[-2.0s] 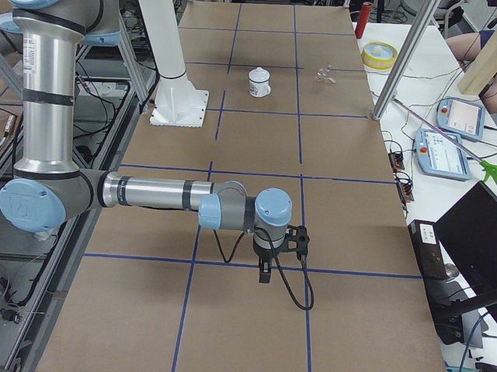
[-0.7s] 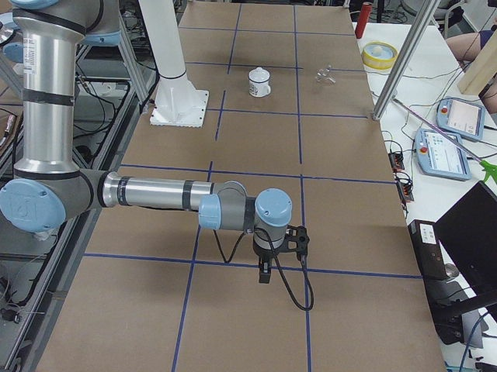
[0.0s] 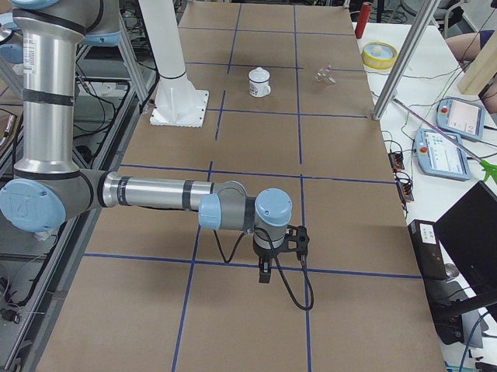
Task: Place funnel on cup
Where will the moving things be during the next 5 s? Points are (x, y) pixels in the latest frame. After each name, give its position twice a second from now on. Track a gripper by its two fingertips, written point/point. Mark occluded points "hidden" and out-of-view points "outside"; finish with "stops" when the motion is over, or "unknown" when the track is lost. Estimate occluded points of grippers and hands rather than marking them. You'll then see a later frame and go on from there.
white round lid with knob: (259, 73) (259, 73) (259, 73) (259, 73) (259, 73) (259, 73) (259, 73) (264, 63) (268, 53) (269, 44) (271, 36)
robot's left gripper: (284, 5)/(284, 11) (284, 27)/(285, 32) (271, 53)/(273, 59) (260, 65)/(262, 72) (257, 67)/(260, 75) (256, 70)/(258, 76) (256, 71)/(257, 75) (259, 61)/(260, 65) (276, 38)/(277, 41) (273, 29)/(273, 33) (268, 33)/(269, 36)

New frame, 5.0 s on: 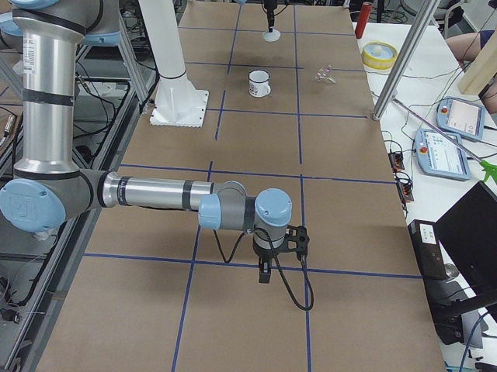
white round lid with knob: (271, 35) (267, 45) (263, 55) (259, 65) stops
robot's left gripper: (268, 33)/(269, 36) (264, 45)/(266, 47) (258, 58)/(259, 61) (256, 62)/(258, 65) (257, 58)/(261, 66) (274, 53)/(282, 59) (298, 55)/(310, 52) (312, 60)/(325, 53) (314, 68)/(327, 61) (316, 70)/(328, 63) (318, 71)/(329, 64)

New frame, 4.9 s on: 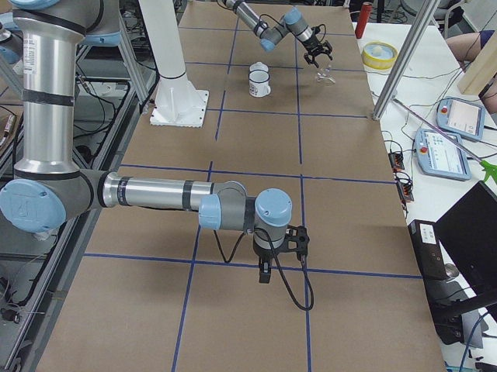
clear glass funnel: (325, 75) (325, 75) (325, 75) (322, 74) (302, 68) (282, 62) (266, 58) (260, 62) (254, 66) (254, 69) (256, 71)
robot's left gripper: (317, 70)/(329, 63) (321, 72)/(330, 66) (325, 72)/(330, 68) (331, 65)/(332, 65) (323, 56)/(324, 55) (293, 54)/(294, 54) (269, 62)/(269, 62) (260, 66)/(260, 66) (263, 72)/(263, 72) (264, 75)/(264, 75) (264, 77)/(265, 77)

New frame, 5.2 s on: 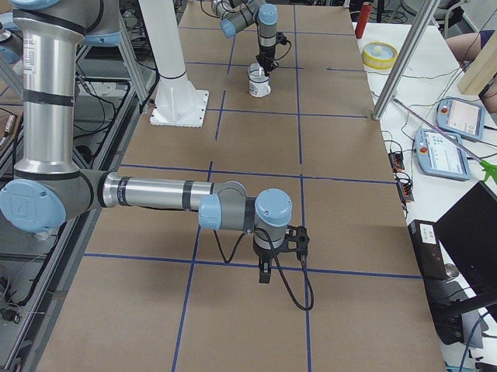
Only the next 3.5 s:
robot's left gripper: (265, 78)/(265, 78) (264, 78)/(267, 80) (264, 63)/(275, 71) (282, 39)/(286, 47) (292, 6)/(291, 14) outside outside outside

